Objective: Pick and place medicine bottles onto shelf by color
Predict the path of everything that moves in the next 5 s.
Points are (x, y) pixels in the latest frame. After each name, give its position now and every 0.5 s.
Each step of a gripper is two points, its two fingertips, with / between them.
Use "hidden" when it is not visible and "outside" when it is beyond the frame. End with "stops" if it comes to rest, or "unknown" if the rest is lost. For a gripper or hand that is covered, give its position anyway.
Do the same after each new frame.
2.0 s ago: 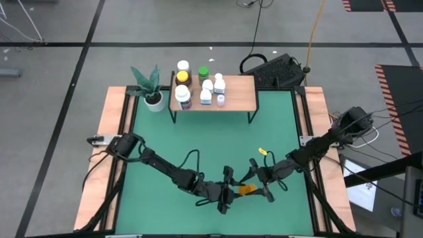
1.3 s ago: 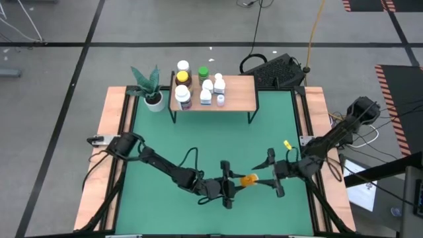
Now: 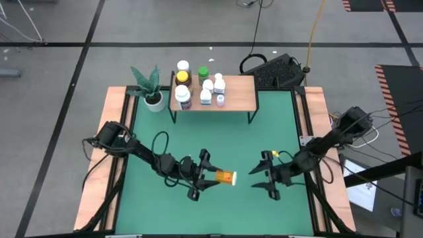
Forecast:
orange bottle with white cap: (226, 177) (226, 176) (228, 175) (231, 174) (231, 171) (234, 156) (239, 127) (241, 101) (236, 90) (237, 93) (236, 95)
robot's left gripper: (223, 172)/(221, 182) (223, 172)/(221, 182) (224, 170)/(222, 180) (227, 168)/(226, 178) (228, 166)/(226, 175) (227, 167)/(226, 176) (225, 163)/(226, 176) (215, 147)/(220, 160) (210, 146)/(216, 158) (210, 149)/(215, 161) (206, 150)/(212, 161)
robot's right gripper: (252, 186)/(250, 174) (248, 188)/(247, 177) (247, 189)/(245, 178) (245, 179)/(244, 165) (235, 183)/(232, 164) (237, 177)/(236, 165) (235, 166)/(236, 155) (238, 101)/(242, 92) (232, 94)/(235, 87) stops

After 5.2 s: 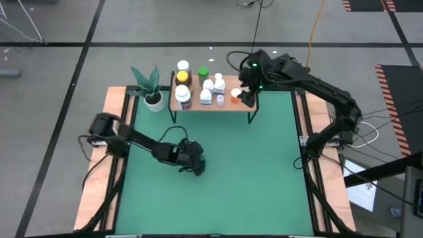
robot's left gripper: (200, 150)/(207, 161) (184, 142)/(190, 154) (184, 144)/(184, 145) (177, 136)/(177, 136) (172, 139)/(172, 139) (168, 134)/(168, 135) (166, 132)/(166, 132) (166, 139)/(166, 139) (168, 142)/(168, 142) stops
robot's right gripper: (236, 96)/(240, 87) (239, 127)/(242, 117) (252, 138)/(252, 133) (255, 134)/(255, 134) (257, 142)/(257, 142) (259, 146)/(259, 146) (267, 134)/(267, 134) (271, 143)/(271, 143) (268, 143)/(268, 143) (266, 139)/(266, 139) (266, 139)/(266, 139)

